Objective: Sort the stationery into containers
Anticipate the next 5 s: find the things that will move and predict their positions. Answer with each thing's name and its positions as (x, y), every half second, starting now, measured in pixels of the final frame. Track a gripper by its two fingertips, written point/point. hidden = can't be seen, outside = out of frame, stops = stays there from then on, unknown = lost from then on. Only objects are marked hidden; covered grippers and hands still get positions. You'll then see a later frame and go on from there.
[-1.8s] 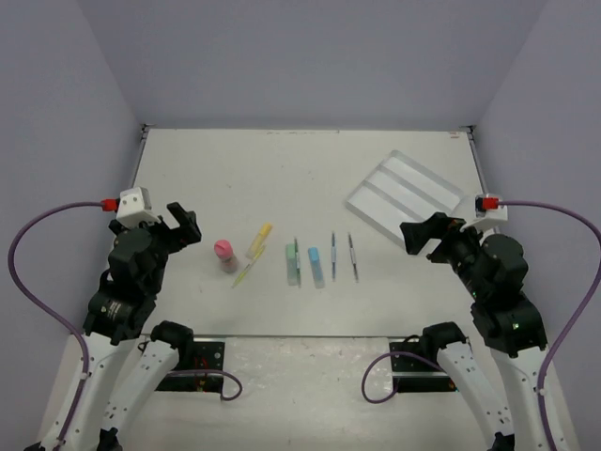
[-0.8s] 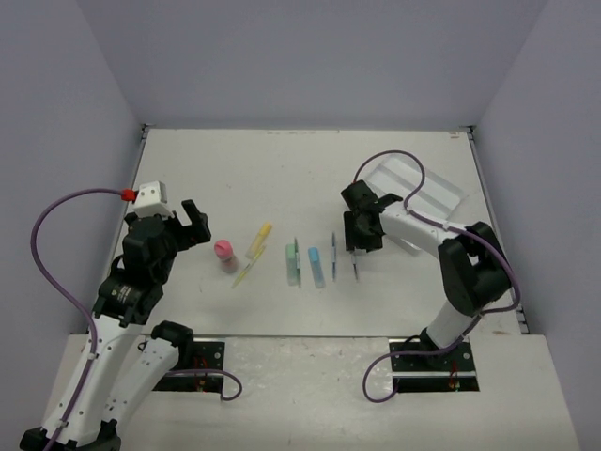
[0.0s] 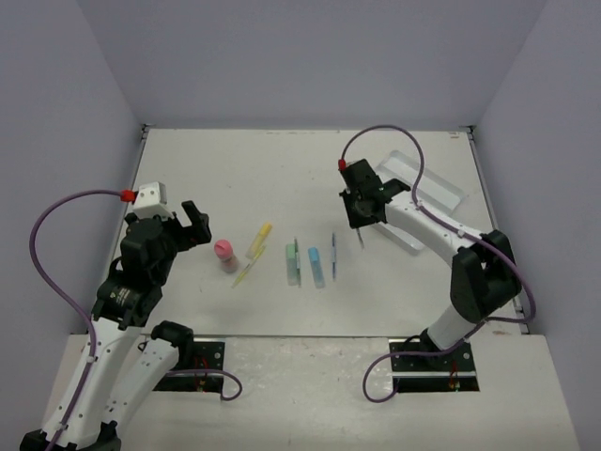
grey pen: (357, 224) hidden hidden hidden (417, 177) (414, 178) (411, 181) (410, 181) (410, 181) hidden hidden
robot's left gripper: (170, 222)/(206, 215) (171, 222)/(207, 216) (176, 221)/(212, 217) (177, 221)/(212, 216) (177, 221)/(213, 217) (177, 222)/(213, 218) (173, 222)/(209, 217) (172, 222)/(208, 217) (176, 222)/(212, 217) (188, 216)/(223, 213) (270, 245)/(292, 255)
robot's right gripper: (356, 222)/(357, 222) (400, 168)/(401, 168) (411, 168)/(411, 167) (393, 174)/(409, 160) (326, 207)/(340, 201) (329, 245)/(342, 244) (333, 250)/(333, 250) (399, 161)/(399, 161) (410, 163)/(413, 159) (388, 170)/(413, 150) (364, 178)/(395, 176)

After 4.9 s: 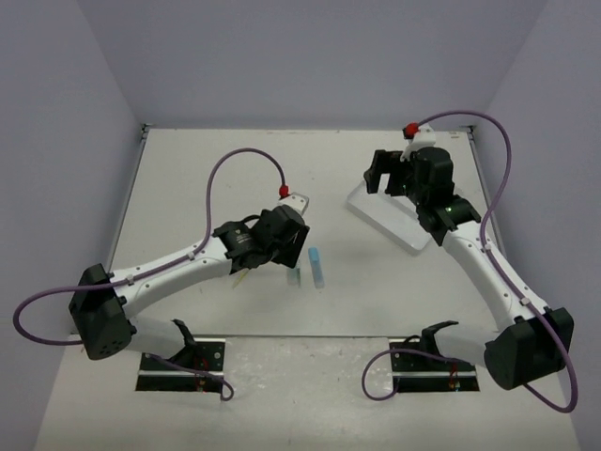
green highlighter: (291, 264) (291, 264) (292, 264) (291, 247) (291, 226) (299, 228) (350, 187) hidden hidden hidden (401, 186)
robot's left gripper: (270, 243)/(293, 252) (275, 257)/(295, 263) (278, 255)/(294, 258) (279, 257)/(286, 257) (289, 217)/(295, 217) (298, 221)/(304, 220) (261, 213)/(294, 210) (252, 246)/(285, 252) (249, 246)/(282, 252) (235, 197)/(271, 196) (233, 196)/(268, 197)
robot's right gripper: (365, 173)/(397, 171) (358, 201)/(375, 202) (352, 211)/(366, 211) (343, 216)/(356, 216) (305, 258)/(312, 253) (292, 240)/(296, 237) (342, 198)/(344, 197) (404, 180)/(407, 179) (398, 190)/(406, 184) (316, 220)/(328, 215) (316, 259)/(327, 256)

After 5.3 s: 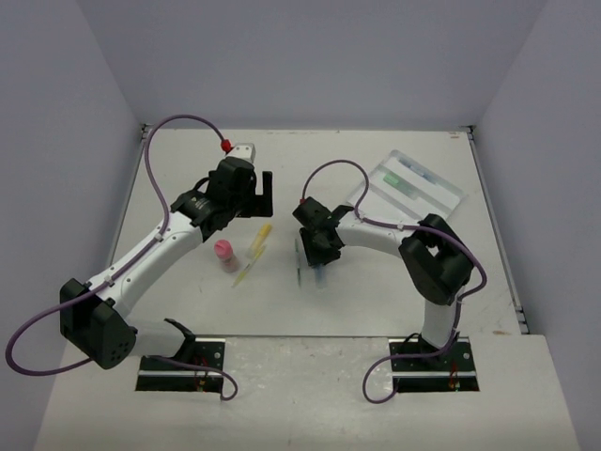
blue highlighter: (318, 268) (332, 253) hidden hidden (392, 190) hidden hidden (392, 190) (392, 190) hidden (392, 190)
yellow highlighter: (259, 241) (259, 241) (259, 241) (259, 241) (259, 241) (259, 241) (260, 238) (270, 218) (305, 205) (356, 182) (401, 192)
green pen: (298, 262) (298, 262) (298, 262) (298, 262) (298, 262) (298, 262) (298, 262) (299, 262) (307, 260) (310, 260) (304, 261)
thin yellow pen: (249, 266) (249, 266) (249, 266) (249, 266) (249, 266) (249, 266) (254, 271) (277, 296) (293, 310) (304, 320) (304, 320)
robot's left gripper: (234, 202)/(268, 203) (233, 202)/(268, 204) (238, 187)/(272, 190) (240, 180)/(274, 185) (243, 193)/(273, 197) (253, 216)/(271, 219) (262, 227)/(267, 228) (271, 200)/(276, 200) (301, 192)/(306, 192) (262, 187)/(295, 188) (256, 220)/(288, 227)
robot's right gripper: (313, 265)/(324, 262) (336, 241)/(339, 240) (392, 173)/(395, 171) (390, 179)/(399, 168) (376, 169)/(401, 148) (346, 208)/(374, 194) (340, 209)/(367, 201) (300, 238)/(317, 235) (289, 210)/(296, 209) (359, 183)/(362, 182) (402, 191)/(404, 189)

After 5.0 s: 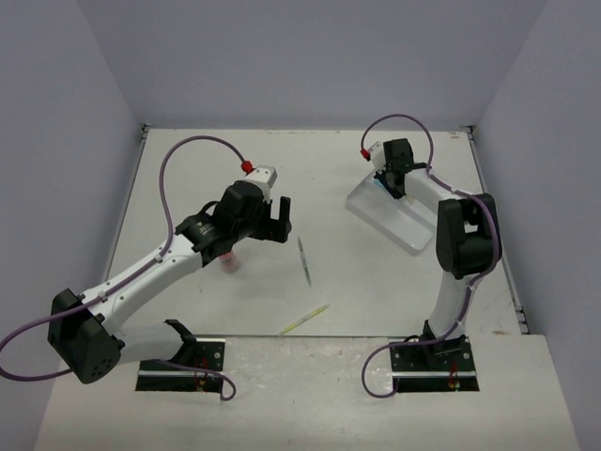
green pen: (304, 261) (307, 260) (310, 260) (312, 260) (328, 241) hidden hidden hidden (411, 180) stops
robot's left gripper: (258, 219)/(290, 226) (243, 222)/(276, 229) (211, 220)/(248, 224) (195, 232)/(233, 235) (195, 231)/(232, 234) (200, 231)/(236, 234) (201, 231)/(237, 234) (199, 231)/(236, 234) (179, 230)/(217, 228) stops
robot's right gripper: (400, 191)/(402, 189) (392, 195)/(413, 176) (316, 209)/(342, 199) (306, 251)/(317, 248) (319, 243)/(319, 243) (407, 157)/(407, 157) (408, 159)/(413, 153) (346, 186)/(375, 167) (317, 304)/(328, 272) (318, 319)/(319, 297) (308, 315)/(308, 312)

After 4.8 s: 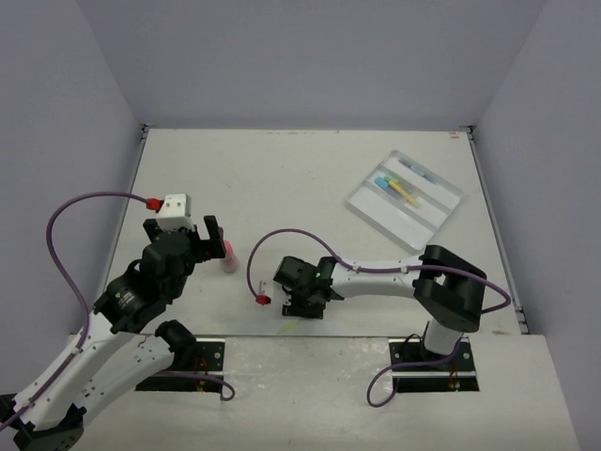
thin yellow pen: (301, 319) (304, 304) hidden hidden (409, 181) (409, 181) (409, 181) (409, 181) (409, 181) hidden hidden
pink-capped tube: (226, 256) (226, 256) (226, 256) (226, 256) (226, 256) (226, 256) (226, 256) (226, 255) (247, 249) (339, 221) (390, 210)
robot's left gripper: (183, 230)/(220, 228) (182, 230)/(220, 229) (181, 230)/(219, 228) (188, 229)/(225, 230) (189, 230)/(227, 230) (170, 228)/(208, 223) (167, 229)/(205, 223) (170, 228)/(207, 223) stops
robot's right gripper: (311, 315)/(311, 302) (310, 304)/(310, 304) (411, 163)/(411, 163) (419, 164)/(420, 164) (411, 173)/(419, 166) (306, 190)/(330, 166) (250, 274)/(265, 250) (214, 257)/(233, 235) (229, 253)/(238, 242) (370, 189)/(383, 184) (385, 209)/(397, 203)

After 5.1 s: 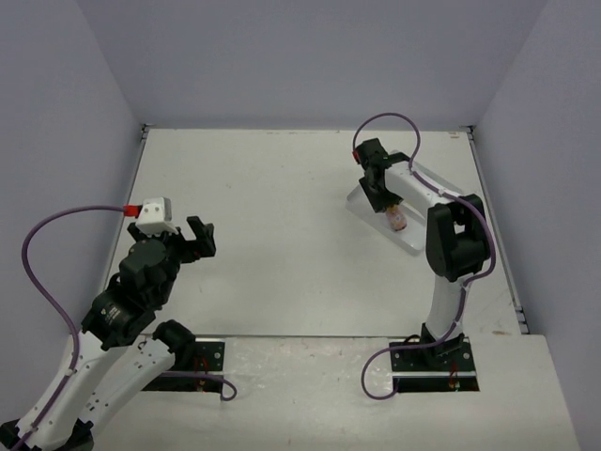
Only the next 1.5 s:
robot's left gripper: (173, 227)/(211, 224) (177, 227)/(214, 223) (160, 226)/(197, 216) (157, 229)/(194, 220)
robot's right gripper: (385, 209)/(397, 203) (379, 197)/(411, 188) (422, 225)/(457, 225) (427, 242)/(462, 245)

